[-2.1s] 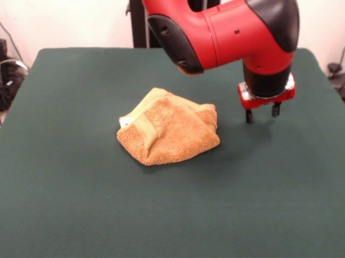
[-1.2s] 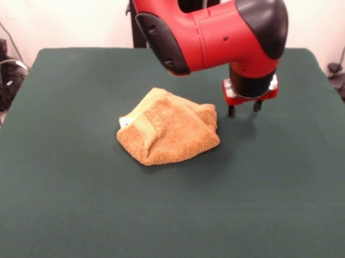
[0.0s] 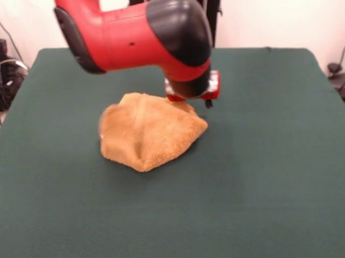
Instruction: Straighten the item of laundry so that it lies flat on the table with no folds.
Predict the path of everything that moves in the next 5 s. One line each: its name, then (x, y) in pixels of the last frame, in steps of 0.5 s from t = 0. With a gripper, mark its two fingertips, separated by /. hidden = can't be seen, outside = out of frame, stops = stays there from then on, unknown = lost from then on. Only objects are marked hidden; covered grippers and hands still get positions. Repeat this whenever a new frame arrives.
orange towel: (150, 131) (137, 142) stops
gripper: (206, 106)/(188, 107) (188, 99)/(170, 99) (183, 81)/(162, 81) (183, 54)/(159, 53) (196, 67)/(173, 67) (201, 109)/(181, 109) (200, 116)/(181, 117) (193, 126)/(173, 125) (194, 131)/(174, 130) stops

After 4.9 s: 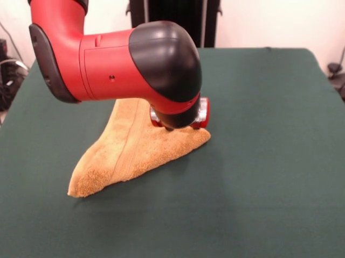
gripper: (194, 131)/(174, 130) (193, 130)/(174, 130) (193, 126)/(173, 125) (193, 123)/(174, 121) (193, 121)/(174, 120) (191, 112)/(171, 111) (192, 107)/(170, 106) (188, 107)/(166, 105) (186, 135)/(164, 133) (187, 165)/(166, 162) (187, 167)/(166, 164)

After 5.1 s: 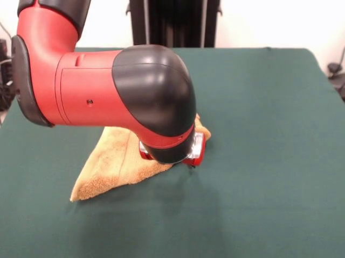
gripper: (187, 167)/(166, 164) (185, 169)/(165, 166) (169, 168)/(169, 168) (169, 168)/(169, 168) (169, 167)/(169, 167) (169, 167)/(169, 167) (169, 166)/(169, 166) (170, 166)/(170, 166) (174, 165)/(174, 165) (180, 164)/(180, 164) (181, 164)/(181, 164)

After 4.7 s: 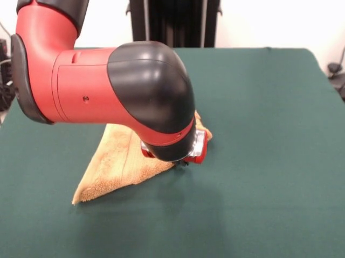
gripper: (180, 164)/(180, 164) (181, 164)/(181, 164) (181, 169)/(181, 169) (181, 172)/(181, 172) stops

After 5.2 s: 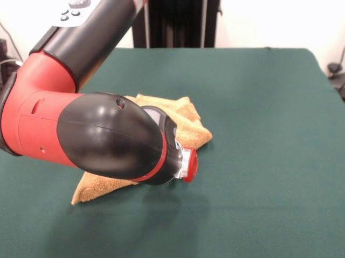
gripper: (181, 173)/(181, 173) (184, 173)/(181, 173) (184, 173)/(181, 173) (184, 173)/(181, 173) (184, 173)/(181, 172) (184, 172)/(181, 172) (184, 172)/(181, 172) (184, 172)/(181, 172) (186, 172)/(181, 171) (189, 171)/(182, 171) (191, 170)/(181, 170)

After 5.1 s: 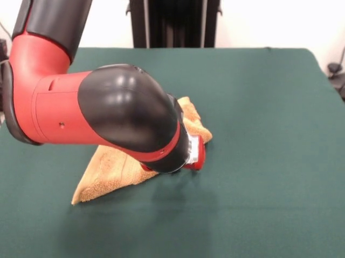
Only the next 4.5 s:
gripper: (191, 170)/(181, 170) (193, 170)/(181, 170) (194, 170)/(181, 170) (195, 169)/(181, 170) (198, 168)/(181, 169) (201, 167)/(181, 168) (201, 166)/(181, 167) (202, 167)/(181, 168) (209, 165)/(188, 166) (204, 171)/(183, 171)

